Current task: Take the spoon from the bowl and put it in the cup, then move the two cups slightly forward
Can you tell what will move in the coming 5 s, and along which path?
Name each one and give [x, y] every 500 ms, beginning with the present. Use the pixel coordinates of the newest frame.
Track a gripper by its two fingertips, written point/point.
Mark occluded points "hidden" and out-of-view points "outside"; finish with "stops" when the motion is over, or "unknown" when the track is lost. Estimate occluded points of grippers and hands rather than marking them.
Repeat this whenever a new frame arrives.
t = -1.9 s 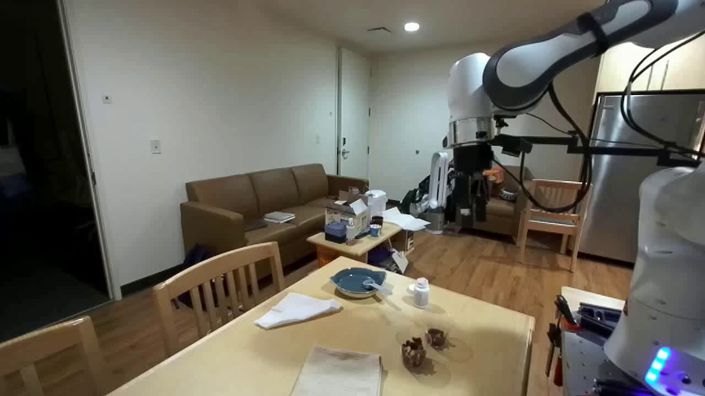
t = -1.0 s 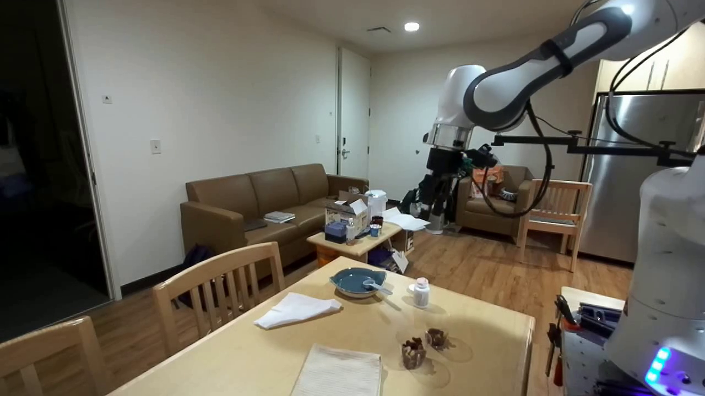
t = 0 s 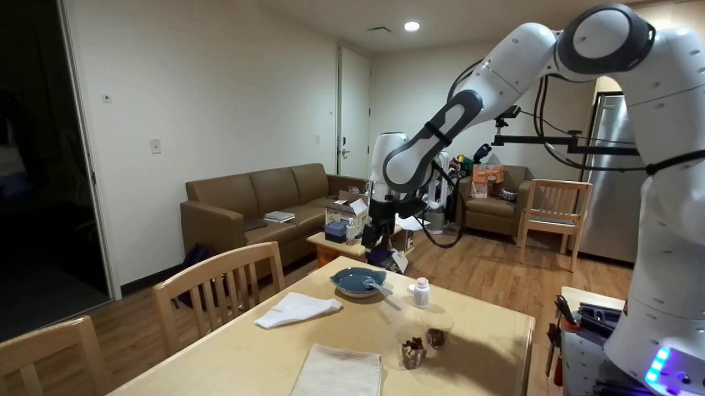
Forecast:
gripper: [384, 250]/[369, 259] [382, 251]/[364, 259] [410, 276]/[390, 285] [410, 278]/[390, 287] [406, 277]/[388, 287] [404, 279]/[388, 290] [406, 279]/[390, 290] [410, 280]/[394, 291] [411, 280]/[395, 292] [404, 285]/[391, 299] [384, 299]/[376, 310]

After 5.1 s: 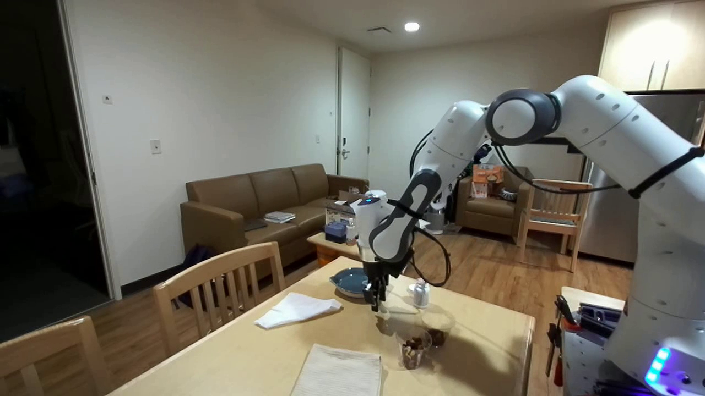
gripper: [383, 300]/[376, 310] [384, 303]/[378, 311] [388, 297]/[377, 312] [386, 301]/[374, 317] [393, 297]/[383, 314] [381, 296]/[371, 312] [372, 296]/[360, 313] [374, 298]/[362, 314] [374, 298]/[362, 314] [369, 292]/[353, 306] [372, 291]/[349, 299]

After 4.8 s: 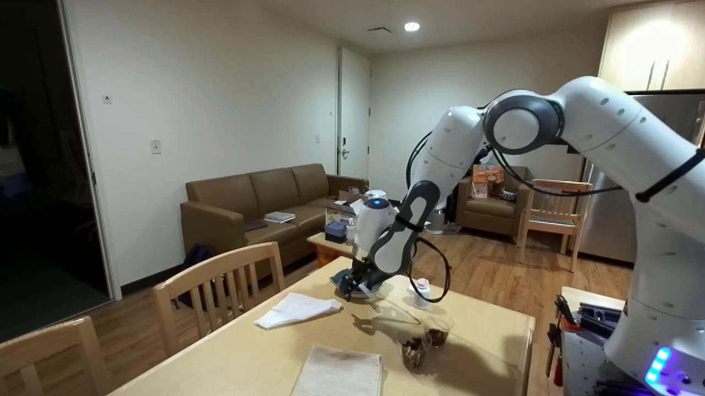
grey spoon: [378, 287] hidden hidden hidden hidden hidden [376, 282] [379, 277] [370, 273] [363, 275] [369, 277]
gripper: [368, 289]/[348, 299] [377, 296]/[353, 302] [374, 299]/[356, 303] [367, 302]/[360, 304] [363, 302]/[362, 302] [367, 297]/[365, 297] [379, 289]/[378, 290] [388, 274]/[387, 275] [375, 273]/[374, 274] [369, 277]/[369, 277] [377, 276]/[376, 277]

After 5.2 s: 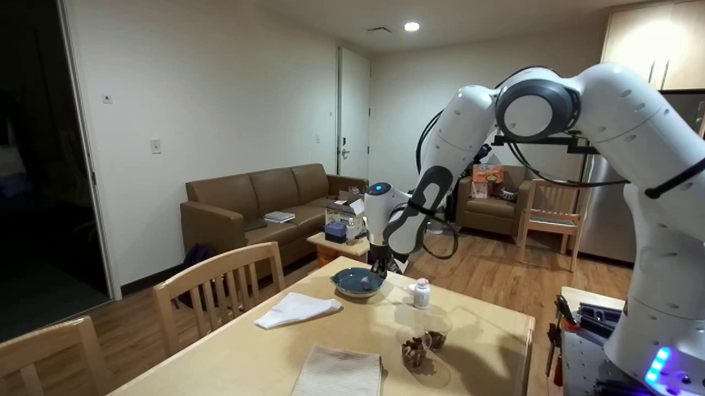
grey spoon: [372, 278] [380, 279] [388, 279] [391, 279] [416, 286] [429, 289] [436, 291] [443, 298] [441, 307] [433, 315] [422, 319]
gripper: [383, 276]/[383, 277] [393, 277]/[392, 278] [402, 273]/[402, 274] [403, 275]/[402, 276] [427, 280]/[427, 281] [436, 279]/[436, 280] [446, 278]/[446, 279] [453, 283]/[453, 284] [450, 293]/[450, 293] [446, 300]/[447, 301] [442, 299]/[443, 303]

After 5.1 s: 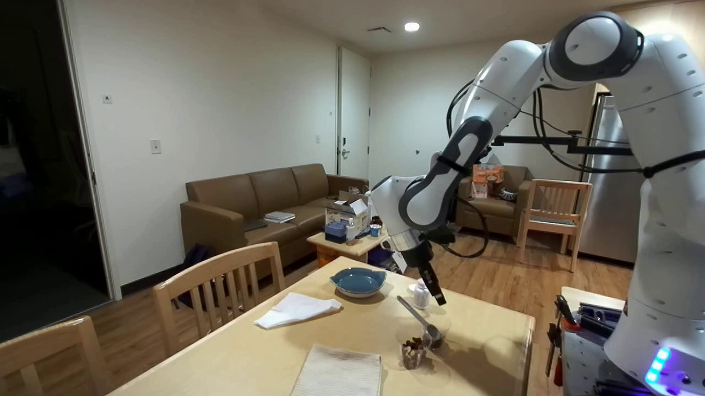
grey spoon: [421, 320] [423, 320] [423, 320] [423, 320] [424, 319] [421, 314] [414, 311] [396, 310] [370, 309] [349, 309] [342, 308]
clear plastic cup with brown pieces: [435, 333] [435, 333] [435, 333] [435, 333] [433, 333] [426, 328] [422, 326] [404, 323] [379, 322] [359, 320] [352, 319]
gripper: [441, 299]/[443, 303] [436, 290]/[439, 302] [434, 290]/[434, 307] [431, 296]/[429, 314] [432, 302]/[429, 317] [433, 311]/[432, 316] [429, 312]/[429, 313] [407, 306]/[406, 307] [380, 308]/[379, 309] [358, 305]/[357, 306] [353, 304]/[352, 305]

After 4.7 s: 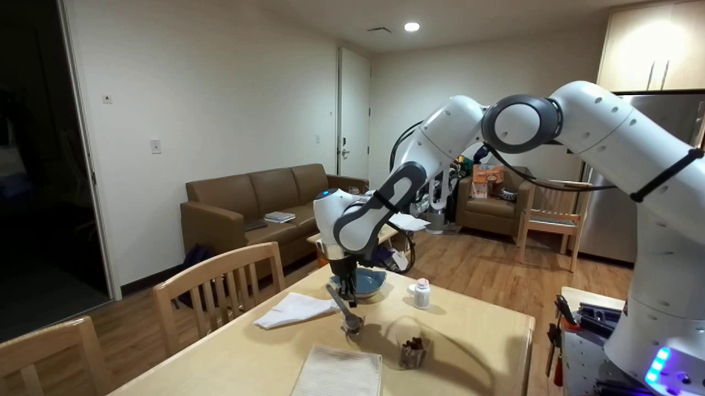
grey spoon: [344, 309] [342, 308] [345, 309] [348, 311] [356, 308] [365, 304] stops
clear plastic cup with brown pieces: [354, 320] [352, 319] [354, 320] [357, 322] [367, 319] [377, 315] stops
gripper: [354, 305]/[354, 306] [353, 304]/[352, 305] [357, 302]/[356, 303] [364, 303]/[361, 311] [375, 296]/[368, 313] [393, 273]/[384, 290] [402, 270]/[393, 285] [418, 274]/[410, 288] [417, 285]/[414, 301] [401, 276]/[401, 294] [383, 295]/[385, 312]

